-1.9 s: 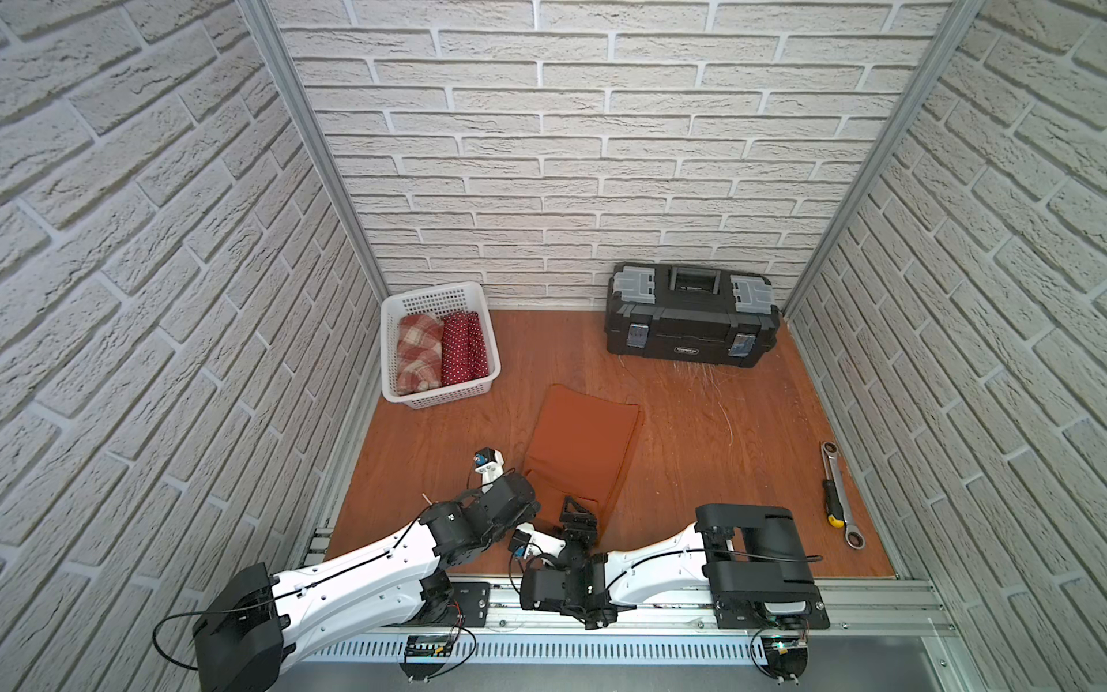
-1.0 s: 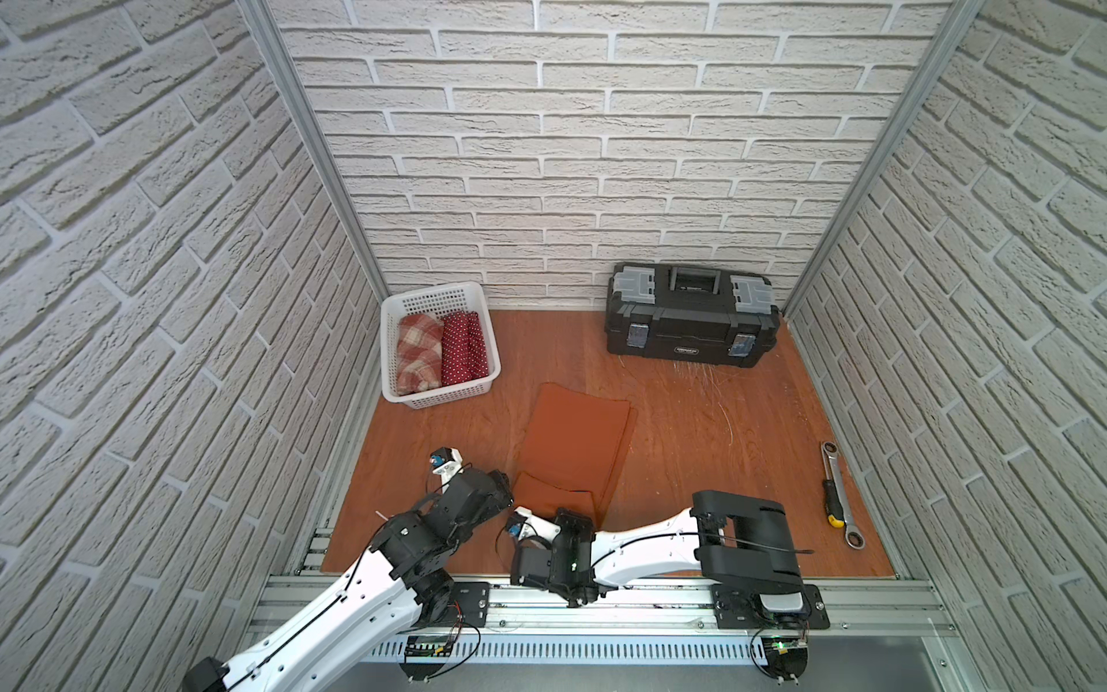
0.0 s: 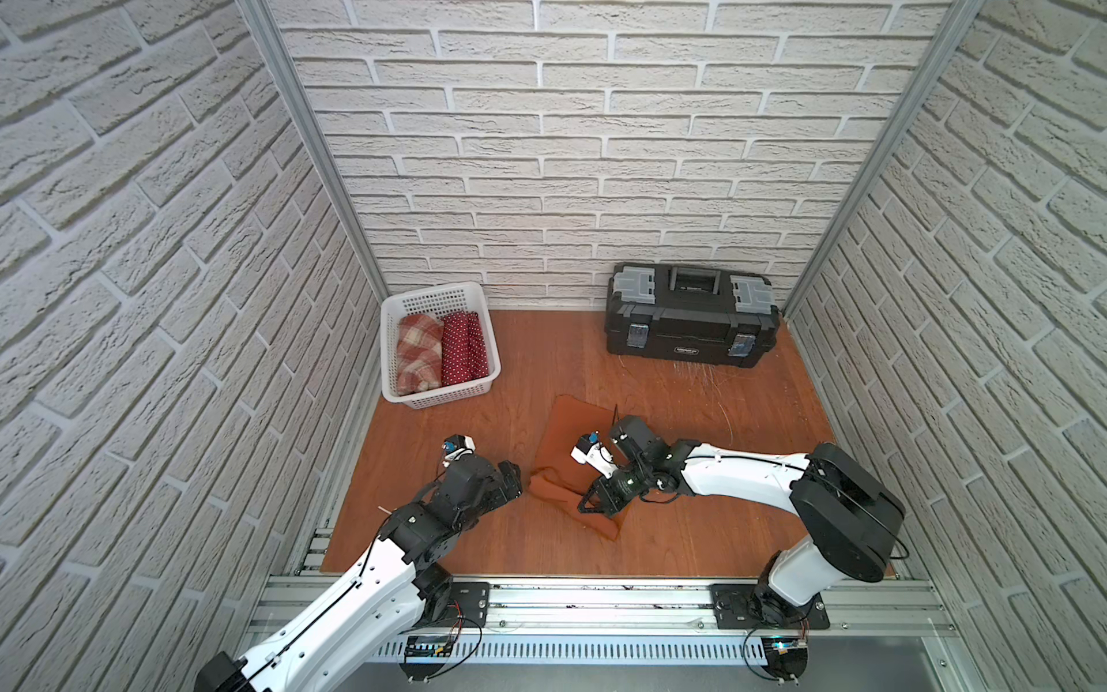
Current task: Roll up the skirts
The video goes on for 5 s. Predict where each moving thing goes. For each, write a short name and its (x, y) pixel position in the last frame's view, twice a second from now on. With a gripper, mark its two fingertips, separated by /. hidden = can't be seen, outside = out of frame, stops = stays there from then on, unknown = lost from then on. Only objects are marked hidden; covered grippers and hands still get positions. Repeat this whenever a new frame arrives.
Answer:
robot's left gripper: (480, 488)/(518, 470) (504, 480)/(541, 465) (522, 473)/(559, 463) (531, 461)/(567, 452) (554, 456)/(556, 456) (546, 460)/(550, 459) (546, 463)/(550, 462) (544, 467)/(548, 466) (534, 466)/(539, 465) (509, 471)/(541, 459) (470, 476)/(508, 455)
robot's right gripper: (579, 510)/(580, 509) (584, 486)/(584, 486) (586, 485)/(586, 485) (584, 486)/(585, 486) (583, 485)/(586, 485) (601, 485)/(614, 477) (588, 532)/(601, 502) (567, 511)/(581, 483) (577, 493)/(581, 487) (567, 498)/(569, 495) (591, 485)/(593, 482)

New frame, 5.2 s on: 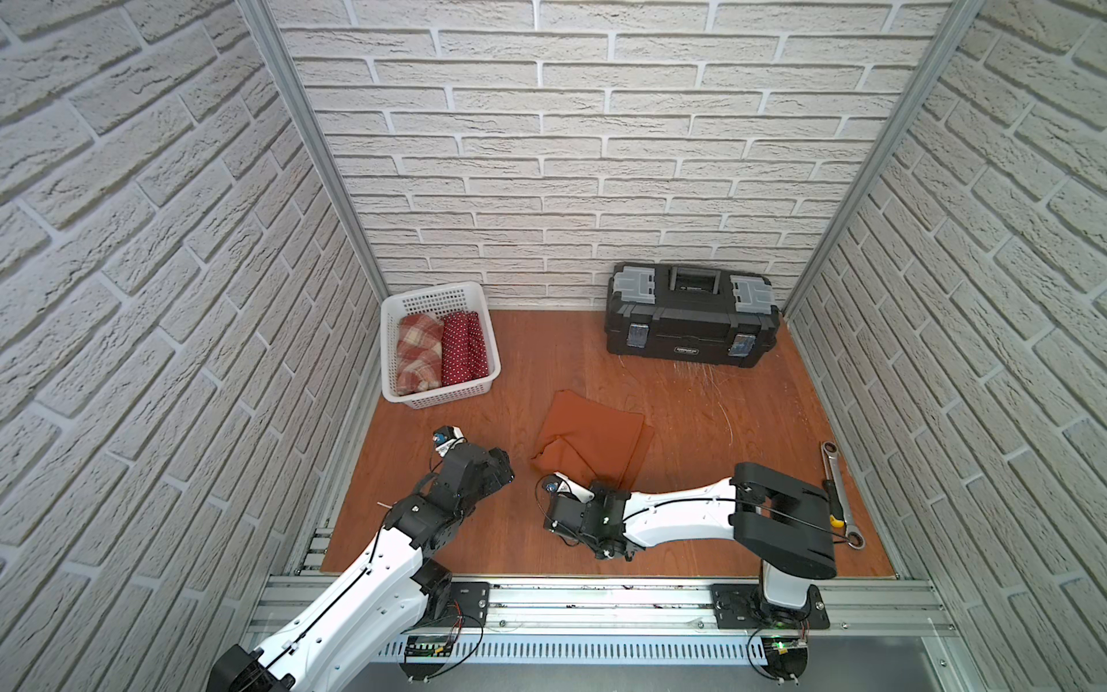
orange skirt: (590, 450) (562, 486) (560, 481) (559, 471) (561, 470) (564, 469) (563, 465) (561, 463) (558, 461) (556, 471) (555, 486)
robot's left gripper: (467, 476)/(505, 455) (477, 475)/(514, 455) (483, 475)/(518, 456) (489, 476)/(524, 457) (499, 480)/(531, 468) (524, 459)/(529, 458) (521, 460)/(526, 459) (521, 462)/(526, 460) (517, 465)/(522, 463) (494, 470)/(530, 456) (458, 463)/(490, 437)
robot's right gripper: (591, 496)/(593, 493) (574, 526)/(576, 523) (564, 506)/(566, 505) (568, 502)/(570, 502) (568, 502)/(569, 502) (567, 499)/(571, 499) (591, 499)/(609, 482) (566, 526)/(578, 490) (559, 492)/(568, 476) (557, 493)/(559, 489) (579, 495)/(580, 491)

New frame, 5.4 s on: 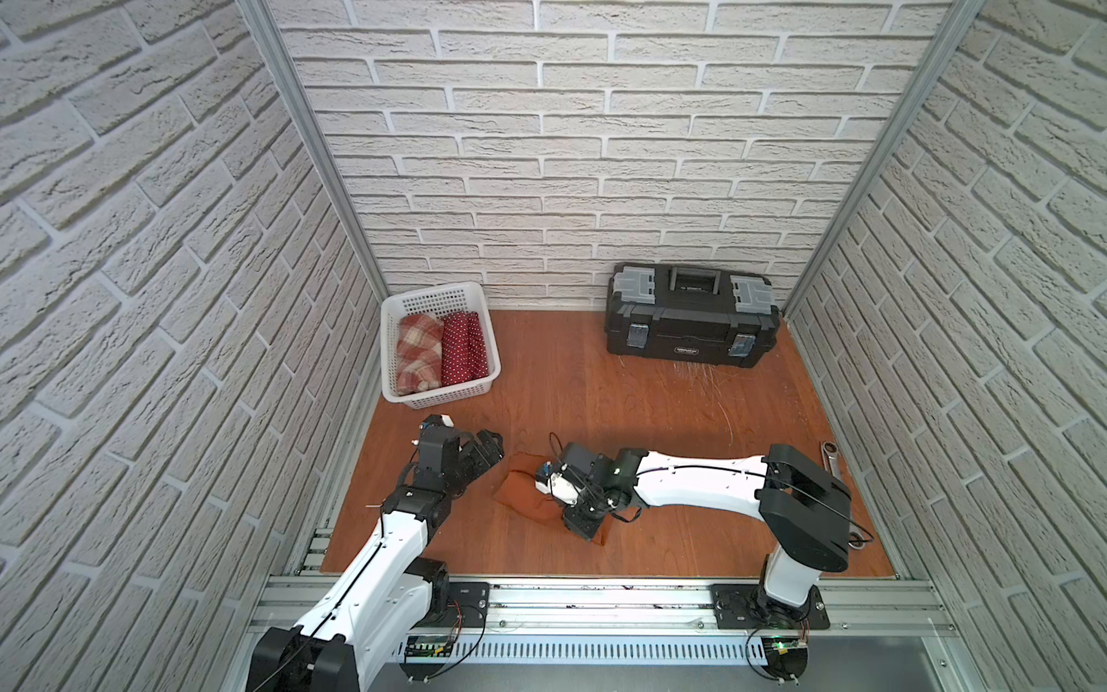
orange skirt: (553, 498) (564, 483) (555, 474) (556, 463) (559, 454) (563, 448) (562, 434) (536, 371) (507, 324) (467, 342) (463, 347)
robot's left gripper: (470, 462)/(501, 438) (483, 470)/(515, 449) (509, 479)/(541, 462) (523, 472)/(553, 455) (549, 456)/(555, 453) (549, 446)/(553, 444) (557, 429)/(562, 428) (550, 367)/(555, 366) (501, 317)/(504, 316) (455, 335)/(458, 333) (459, 349)/(464, 348)
robot's right gripper: (568, 526)/(570, 523) (571, 499)/(573, 499) (570, 488)/(571, 489) (568, 478)/(570, 479) (569, 469)/(571, 471) (591, 468)/(603, 468) (595, 432)/(614, 429) (612, 423)/(631, 423) (613, 423)/(631, 423) (611, 430)/(629, 430) (610, 432)/(627, 432)

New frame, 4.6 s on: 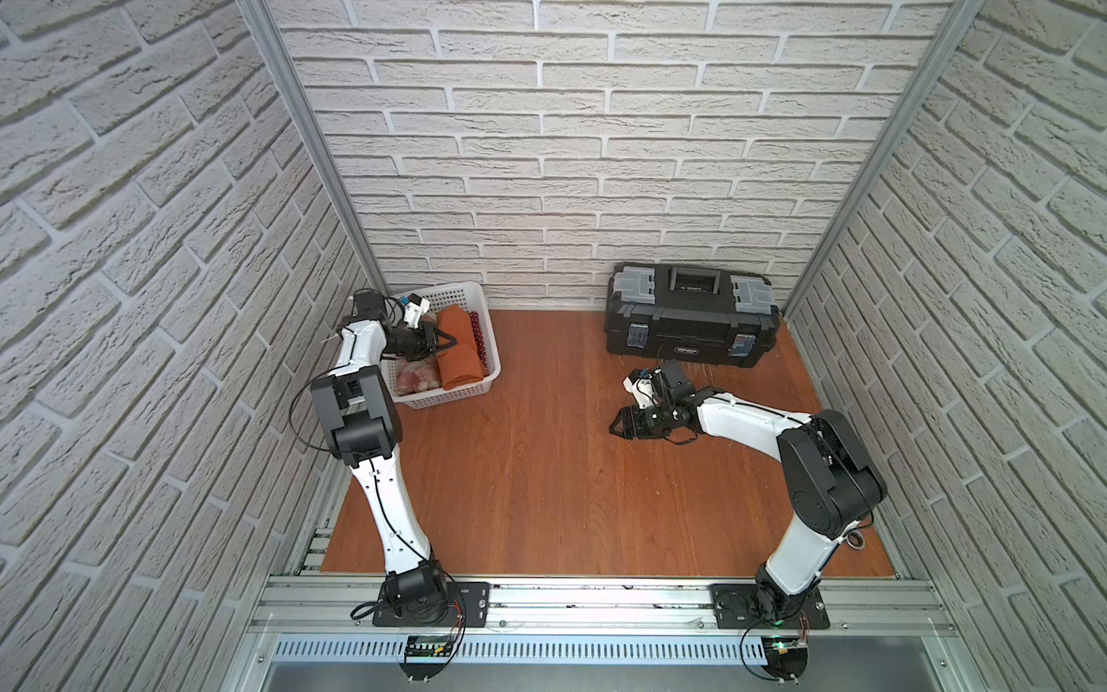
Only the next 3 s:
robot's left gripper: (454, 343)/(457, 341) (459, 348)/(463, 347) (438, 345)/(462, 346) (421, 322)/(462, 325) (401, 359)/(453, 350) (400, 436)/(443, 425) (406, 408)/(449, 399)
robot's right gripper: (611, 430)/(628, 430) (609, 431)/(627, 431) (608, 431)/(625, 431) (610, 425)/(628, 425) (644, 371)/(688, 355) (698, 399)/(740, 390) (710, 388)/(751, 387)

